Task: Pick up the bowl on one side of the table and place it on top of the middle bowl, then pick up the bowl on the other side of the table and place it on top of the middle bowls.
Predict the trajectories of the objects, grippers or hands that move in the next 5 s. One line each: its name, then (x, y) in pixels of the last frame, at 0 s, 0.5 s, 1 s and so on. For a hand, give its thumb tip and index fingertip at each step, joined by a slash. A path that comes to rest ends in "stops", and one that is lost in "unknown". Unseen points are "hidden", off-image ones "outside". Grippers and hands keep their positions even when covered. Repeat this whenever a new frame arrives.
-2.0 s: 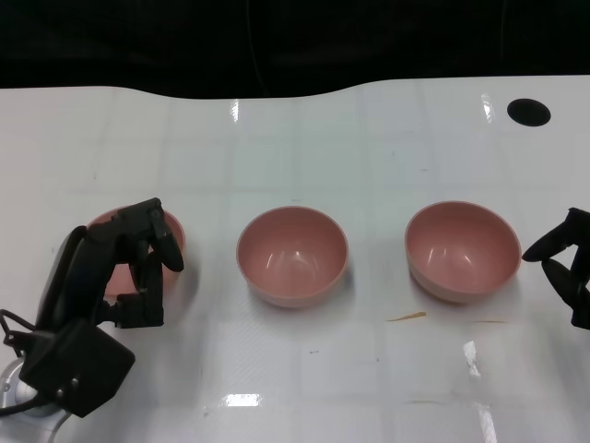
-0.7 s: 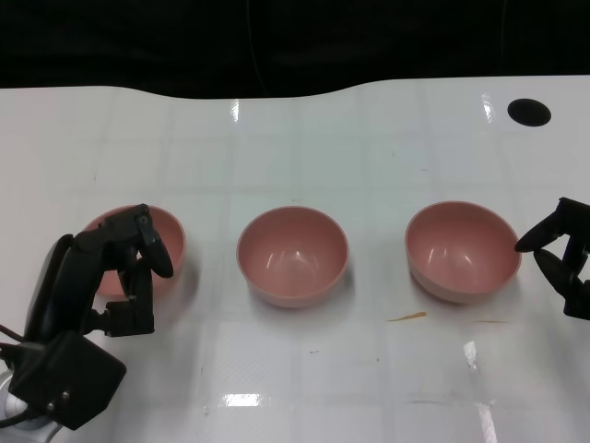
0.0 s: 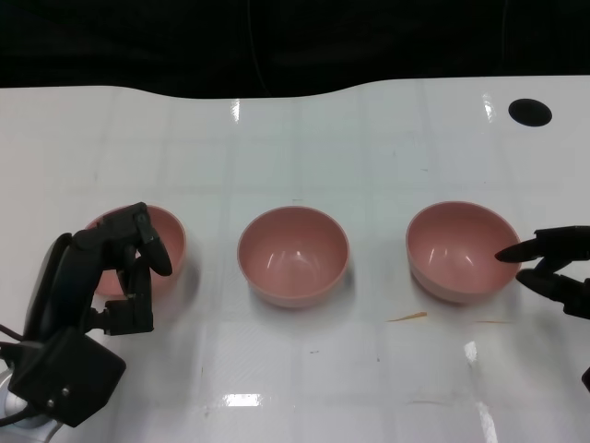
pink bowl: (463, 251) (463, 251) (463, 251) (463, 251) (466, 248) (471, 239) (469, 234) (463, 232) (449, 234) (442, 229) (439, 220)
hand on the right: (518, 275)/(497, 257) (521, 316)/(498, 248) (517, 318)/(485, 237) (497, 304)/(460, 229) (476, 293)/(439, 228) (463, 292)/(429, 232) (456, 293)/(424, 232) (448, 293)/(419, 238) (438, 288)/(414, 255) (430, 278)/(412, 254) (423, 266)/(413, 241)

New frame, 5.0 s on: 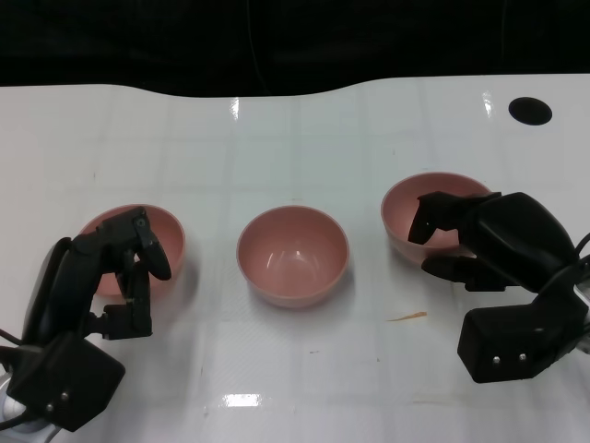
pink bowl: (439, 220) (424, 197) (409, 174) (385, 156) (346, 155) (315, 166) (302, 179) (289, 198) (290, 208) (296, 215) (301, 222)
hand on the right: (423, 266)/(413, 241) (411, 247)/(401, 221) (400, 227)/(388, 202) (381, 216)/(368, 192) (351, 222)/(336, 200) (330, 234)/(312, 215) (319, 248)/(300, 231) (307, 268)/(288, 251) (307, 276)/(289, 258) (312, 281)/(294, 262) (315, 283)/(298, 265)

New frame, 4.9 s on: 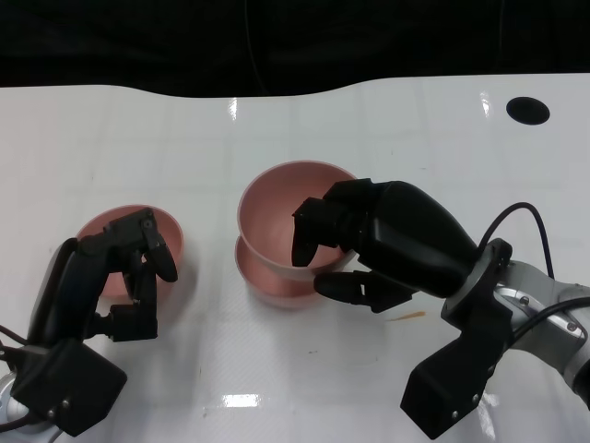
pink bowl: (301, 221) (301, 223) (291, 227) (290, 235) (290, 240) (294, 243) (298, 242) (298, 237) (295, 240) (290, 248) (287, 250)
hand on the right: (315, 283)/(299, 265) (314, 283)/(298, 265) (306, 288)/(289, 269) (304, 294)/(287, 276) (304, 299)/(287, 281) (306, 301)/(289, 282) (307, 300)/(291, 281) (306, 295)/(291, 276) (302, 298)/(288, 279) (298, 306)/(282, 287) (295, 307)/(279, 288)

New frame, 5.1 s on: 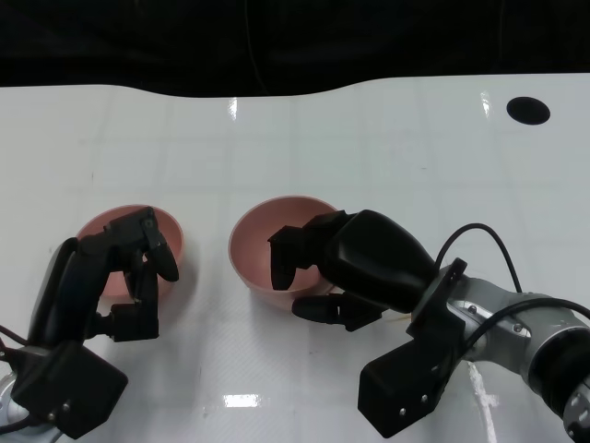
pink bowl: (287, 250) (289, 247) (298, 248) stops
hand on the right: (294, 307)/(278, 288) (296, 304)/(281, 285) (303, 302)/(290, 283) (306, 300)/(284, 271) (308, 297)/(274, 256) (309, 295)/(270, 248) (310, 294)/(267, 239) (330, 291)/(283, 215) (367, 290)/(320, 192) (420, 306)/(382, 177) (457, 288)/(425, 220)

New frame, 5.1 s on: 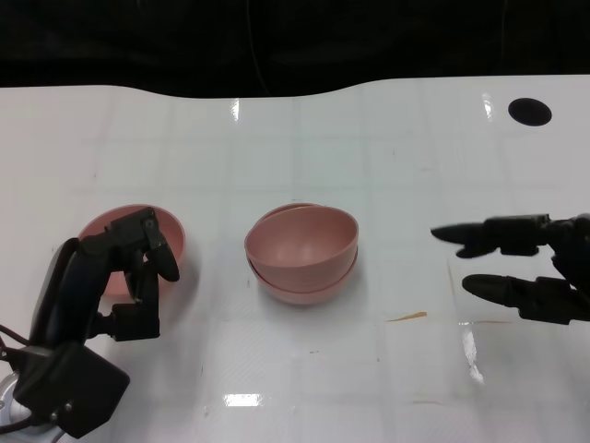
hand on the left: (150, 262)/(175, 280) (150, 259)/(175, 277) (146, 261)/(171, 279) (150, 259)/(175, 271) (166, 290)/(183, 246) (145, 320)/(169, 240) (138, 309)/(154, 233) (138, 309)/(158, 243) (145, 308)/(170, 248) (147, 307)/(172, 255) (148, 308)/(169, 262)
hand on the right: (464, 282)/(432, 232) (489, 282)/(462, 290) (512, 289)/(489, 304) (516, 291)/(492, 305) (513, 293)/(489, 307) (510, 297)/(486, 312) (503, 298)/(479, 314) (498, 297)/(474, 313) (496, 299)/(472, 316) stops

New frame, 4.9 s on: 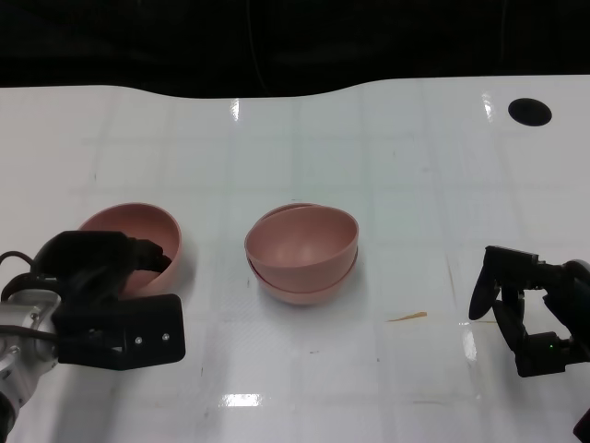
pink bowl: (127, 253) (136, 250) (145, 248) (154, 246) (160, 241) (156, 224) (157, 195) (181, 192) (211, 186) (233, 188) (247, 188)
hand on the left: (147, 308)/(170, 263) (149, 305)/(166, 265) (151, 301)/(162, 268) (154, 297)/(162, 267) (155, 292)/(165, 260) (143, 276)/(155, 244) (128, 250)/(149, 219) (145, 243)/(168, 215) (170, 235)/(194, 205) (189, 231)/(216, 207) (199, 230)/(230, 208)
hand on the right: (495, 301)/(472, 317) (495, 301)/(472, 317) (495, 300)/(472, 317) (495, 300)/(472, 317) (495, 300)/(472, 317) (494, 300)/(472, 317) (492, 299)/(469, 316) (488, 300)/(466, 317) (486, 300)/(463, 317) (484, 299)/(461, 315) (481, 293)/(458, 310)

